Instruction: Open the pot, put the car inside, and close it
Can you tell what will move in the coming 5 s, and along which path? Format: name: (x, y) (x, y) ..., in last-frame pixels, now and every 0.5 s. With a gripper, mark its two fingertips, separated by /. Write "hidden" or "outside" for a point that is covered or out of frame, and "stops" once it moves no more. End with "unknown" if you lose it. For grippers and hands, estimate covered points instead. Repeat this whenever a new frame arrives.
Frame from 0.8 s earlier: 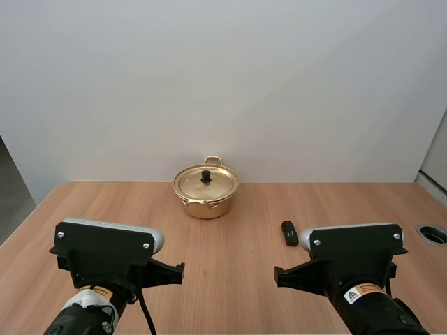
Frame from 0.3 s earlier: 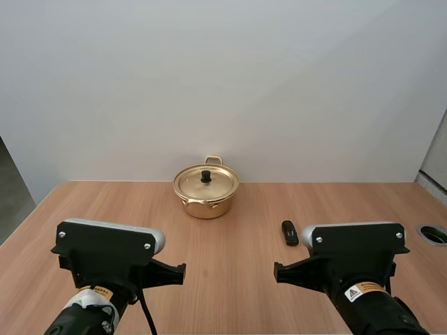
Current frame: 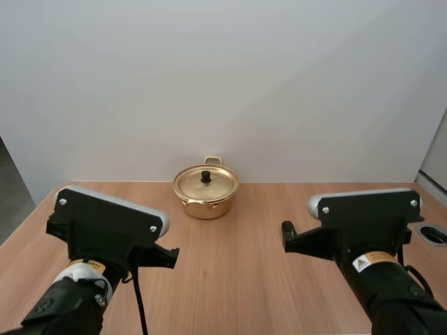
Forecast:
gold pot lid with black knob: (206, 182) (206, 182) (206, 182) (206, 182) (208, 183) (209, 183) (210, 176) (211, 156) (210, 92) (204, 39) (194, 19)
black toy car: (290, 233) (290, 233) (290, 233) (290, 233) (290, 233) (290, 233) (290, 233) (290, 233) (278, 203) (248, 184) (217, 187)
robot's left gripper: (136, 210)/(136, 210) (154, 161)/(154, 161) (200, 123)/(200, 123) (197, 140)/(216, 152) (203, 180)/(220, 188) (202, 170)/(219, 177) (208, 176)/(217, 180) (210, 145)/(219, 148) (206, 71)/(217, 75) (200, 16)/(214, 20) outside
robot's right gripper: (326, 208)/(326, 208) (311, 179)/(311, 179) (303, 191)/(303, 191) (283, 203)/(310, 200) (283, 205)/(309, 202) (283, 206)/(309, 202) (282, 207)/(308, 204) (279, 232)/(304, 230) (285, 224)/(298, 222) (233, 170)/(245, 167) (211, 194)/(223, 190)

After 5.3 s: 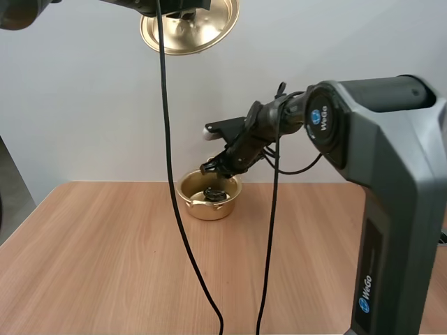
gold pot lid with black knob: (189, 19) (207, 100) (207, 156) (207, 179) (209, 183) stops
robot's left gripper: (182, 0)/(197, 3) (203, 87)/(214, 91) (205, 145)/(214, 149) (206, 169)/(215, 172) (206, 165)/(217, 168) (214, 124)/(214, 124) (184, 134)/(185, 134) (143, 151)/(143, 151) (103, 177)/(103, 177) (142, 213)/(142, 213) (162, 240)/(162, 240)
robot's right gripper: (220, 179)/(228, 177) (297, 155)/(297, 155) (307, 166)/(307, 166) (307, 165)/(307, 165) (306, 165)/(306, 165) (307, 155)/(307, 155) (322, 175)/(322, 175) (323, 225)/(323, 225) (325, 236)/(325, 236) (311, 248)/(311, 248) (312, 248)/(312, 248)

